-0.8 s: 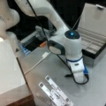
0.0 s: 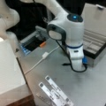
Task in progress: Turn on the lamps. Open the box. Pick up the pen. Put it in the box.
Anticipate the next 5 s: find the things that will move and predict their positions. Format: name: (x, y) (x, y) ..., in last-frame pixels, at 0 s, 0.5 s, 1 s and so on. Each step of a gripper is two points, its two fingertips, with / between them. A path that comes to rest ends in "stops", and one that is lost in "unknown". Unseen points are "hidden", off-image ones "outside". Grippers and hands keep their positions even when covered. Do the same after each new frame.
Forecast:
black pen: (74, 64) (72, 54) (73, 45) (75, 40) (79, 38) (81, 39) (83, 39) (85, 40) (85, 41) stops
gripper: (73, 66)/(73, 64) (71, 55)/(71, 54) (70, 46)/(70, 45) (74, 40)/(74, 39) (76, 38)/(77, 37) (80, 37)/(81, 36) (82, 39)/(83, 37) (83, 40)/(84, 39) (83, 41)/(85, 38) (81, 43)/(87, 36) (79, 42)/(86, 34)

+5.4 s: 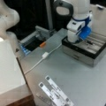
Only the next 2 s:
gripper: (77, 42)/(85, 34) (73, 45)/(81, 37) (65, 48)/(73, 40) (58, 55)/(67, 46) (57, 55)/(66, 46)

